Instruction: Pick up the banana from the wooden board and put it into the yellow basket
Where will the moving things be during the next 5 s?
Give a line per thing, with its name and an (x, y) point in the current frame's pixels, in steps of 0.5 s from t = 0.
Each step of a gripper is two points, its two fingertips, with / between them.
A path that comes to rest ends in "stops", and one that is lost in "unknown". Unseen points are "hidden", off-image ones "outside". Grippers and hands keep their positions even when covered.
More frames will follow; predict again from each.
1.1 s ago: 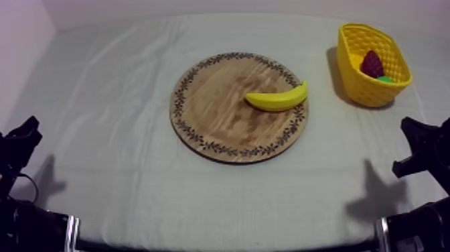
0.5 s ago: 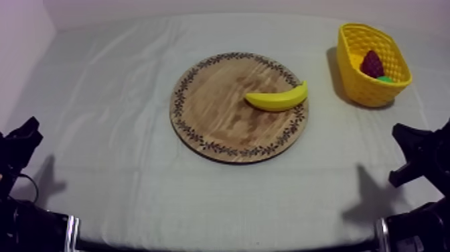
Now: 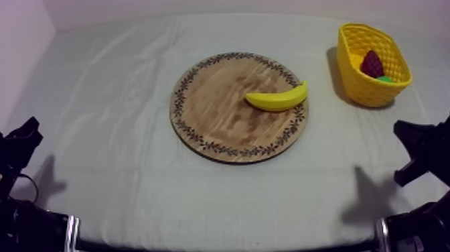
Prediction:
yellow banana: (277, 100) (277, 100) (277, 100) (277, 100) (277, 100) (277, 100) (277, 100) (277, 100) (277, 100) (278, 95) (293, 67)
robot's right gripper: (403, 131)/(403, 130) (419, 57)/(420, 57) outside (334, 8)/(334, 7) (323, 54)/(324, 53) (313, 93)/(319, 43) (301, 108)/(307, 60) (291, 113)/(298, 71) (286, 122)/(293, 82) (279, 108)/(283, 89) (289, 82)/(293, 66)

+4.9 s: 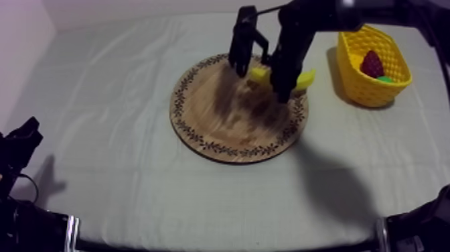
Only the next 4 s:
yellow banana: (283, 80) (335, 15) (383, 10) (373, 34) (375, 53) (368, 73) stops
robot's right gripper: (282, 92)/(286, 77) (339, 29)/(346, 13) (382, 23)/(390, 9) (371, 46)/(378, 34) (370, 67)/(380, 52) (375, 59)/(380, 53) (391, 78)/(392, 78) (404, 131)/(404, 131) (410, 137)/(412, 137)

